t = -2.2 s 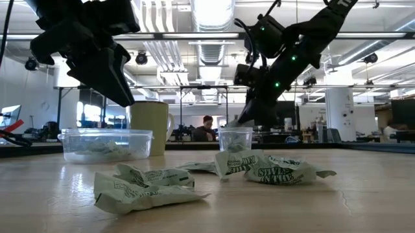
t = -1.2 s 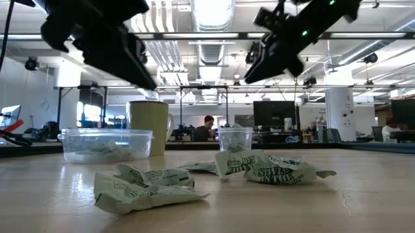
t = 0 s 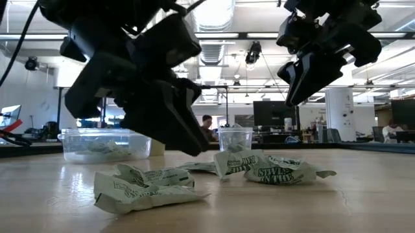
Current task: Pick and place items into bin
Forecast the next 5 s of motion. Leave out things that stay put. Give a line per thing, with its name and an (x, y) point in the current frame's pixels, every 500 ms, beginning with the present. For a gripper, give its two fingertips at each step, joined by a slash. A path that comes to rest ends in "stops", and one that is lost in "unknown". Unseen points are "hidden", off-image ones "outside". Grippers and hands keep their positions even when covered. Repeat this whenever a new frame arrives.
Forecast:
crumpled green sweetener packet: (198, 168) (200, 167) (207, 154) (197, 120) (155, 106) (125, 116) (110, 127) (100, 137) (101, 142) stops
robot's left gripper: (205, 149)/(199, 152) (195, 162)/(188, 165) (187, 168)/(186, 168) (199, 119)/(199, 119) (142, 97)/(142, 98) (101, 117)/(100, 117) (91, 126)/(91, 127) (94, 123)/(92, 129) stops
robot's right gripper: (294, 104)/(290, 106) (294, 105)/(290, 106) (293, 105)/(290, 106) (294, 105)/(291, 107) (294, 106)/(291, 107) (292, 105)/(289, 106) (291, 104)/(288, 104) (288, 88)/(284, 90) (306, 72)/(299, 75) (294, 65)/(281, 69) (271, 124)/(248, 128)

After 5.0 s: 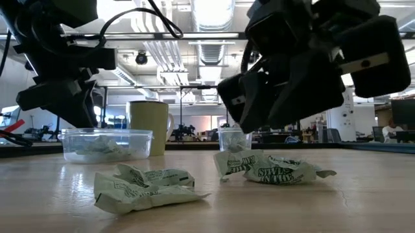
crumpled green sweetener packet: (239, 163) (239, 163) (237, 162) (233, 131) (229, 94) (230, 109) (234, 124) (235, 133) stops
robot's left gripper: (94, 124)/(92, 130) (94, 124)/(92, 130) (95, 124)/(92, 130) (95, 124)/(92, 130) (95, 124)/(92, 130) (97, 124)/(94, 130) (97, 124)/(94, 130) (97, 124)/(94, 130) (112, 107)/(110, 112) (141, 69)/(127, 64) (136, 73)/(116, 66)
robot's right gripper: (271, 124)/(248, 128) (264, 149)/(246, 150) (261, 167)/(252, 167) (251, 128)/(251, 128) (241, 88)/(241, 88) (239, 111)/(239, 111) (241, 122)/(241, 121) (245, 105)/(245, 99) (267, 58)/(267, 56) (277, 73)/(276, 71) (278, 75)/(277, 73)

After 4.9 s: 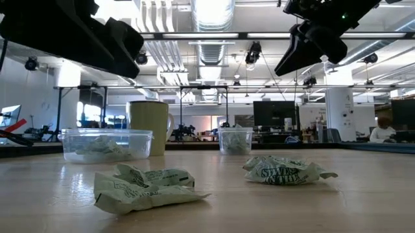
crumpled green sweetener packet: (155, 178) (155, 178) (159, 178) (173, 177) (189, 167) (200, 144) (172, 102) (144, 80) (128, 92) (113, 103) (105, 122)
robot's left gripper: (134, 74)/(114, 67) (137, 138)/(108, 139) (146, 171)/(118, 179) (165, 174)/(144, 182) (164, 177)/(159, 179) (178, 165)/(178, 165) (170, 101)/(170, 101) (126, 89)/(126, 89) (119, 94)/(119, 94) (94, 109)/(94, 109) (93, 111)/(93, 112)
robot's right gripper: (278, 74)/(277, 72) (279, 75)/(278, 74) (281, 77)/(280, 76) (282, 78)/(281, 77) (283, 79)/(281, 78) (284, 82)/(283, 81) stops

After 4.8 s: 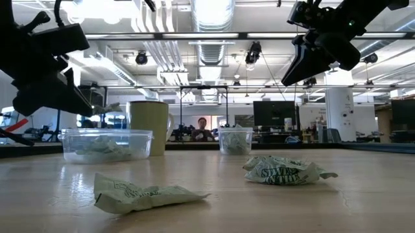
crumpled green sweetener packet: (106, 109) (104, 141) stops
crumpled green sweetener packet: (272, 164) (272, 164) (272, 164) (273, 164) (273, 163) (273, 162) (272, 155) (269, 153) (266, 158) (262, 163) (260, 164)
crumpled green sweetener packet: (266, 162) (266, 162) (266, 162) (266, 162) (266, 162) (266, 162) (265, 159) (258, 158) (255, 160) (251, 161) (248, 162)
robot's left gripper: (92, 113)/(92, 113) (98, 106)/(98, 113) (117, 75)/(117, 82) (119, 78)/(118, 85) (120, 78)/(119, 85) (120, 78)/(120, 85) (120, 79)/(120, 85) (118, 83)/(118, 89) (118, 85)/(117, 92) stops
robot's right gripper: (285, 84)/(284, 83) (285, 85)/(284, 84) (297, 83)/(293, 84) (302, 103)/(294, 105) (280, 143)/(263, 144) (284, 158)/(267, 160) (279, 167)/(263, 167) (266, 167)/(265, 167) (252, 128)/(251, 128) (272, 143)/(266, 143) (275, 156)/(259, 155)

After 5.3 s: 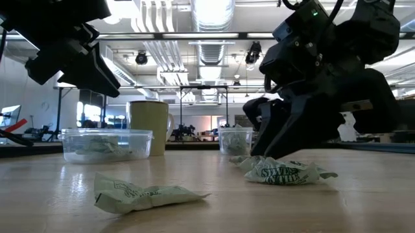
crumpled green sweetener packet: (259, 164) (257, 156) (244, 120) (232, 98) (233, 110) (232, 125) (233, 132) stops
robot's left gripper: (118, 86)/(118, 93) (118, 86)/(117, 93) (118, 86)/(118, 92) (119, 85)/(119, 92) (124, 83)/(124, 88) (127, 79)/(128, 82) (127, 79)/(128, 82) (127, 79)/(128, 82) (129, 81)/(129, 83) (134, 62)/(118, 53) (126, 116)/(92, 111)
robot's right gripper: (267, 158)/(255, 157) (263, 160)/(263, 160) (246, 108)/(246, 108) (231, 96)/(231, 96) (231, 109)/(231, 109) (231, 122)/(231, 122) (230, 132)/(230, 132) (232, 128)/(232, 127) (245, 93)/(243, 94) (273, 90)/(268, 90) (273, 89)/(269, 90)

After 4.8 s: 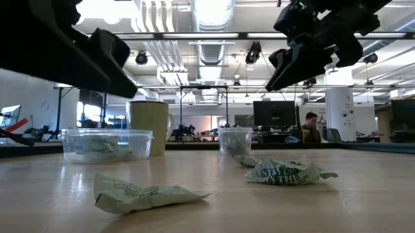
crumpled green sweetener packet: (147, 195) (147, 195) (147, 195) (156, 197) (161, 194) (170, 191) (187, 162) (184, 103) (143, 79) (121, 90) (115, 107)
robot's left gripper: (131, 91)/(109, 86) (132, 158)/(87, 170) (131, 166)/(81, 182) (155, 190)/(110, 214) (154, 190)/(119, 210) (145, 196)/(135, 201) (161, 165)/(161, 165) (169, 101)/(169, 101) (123, 82)/(123, 82) (108, 84)/(108, 84) (106, 104)/(106, 104)
robot's right gripper: (273, 89)/(269, 90) (274, 91)/(270, 91) (274, 91)/(271, 92) (274, 92)/(271, 93) (274, 92)/(271, 93) (274, 92)/(271, 93) (275, 94)/(273, 95) stops

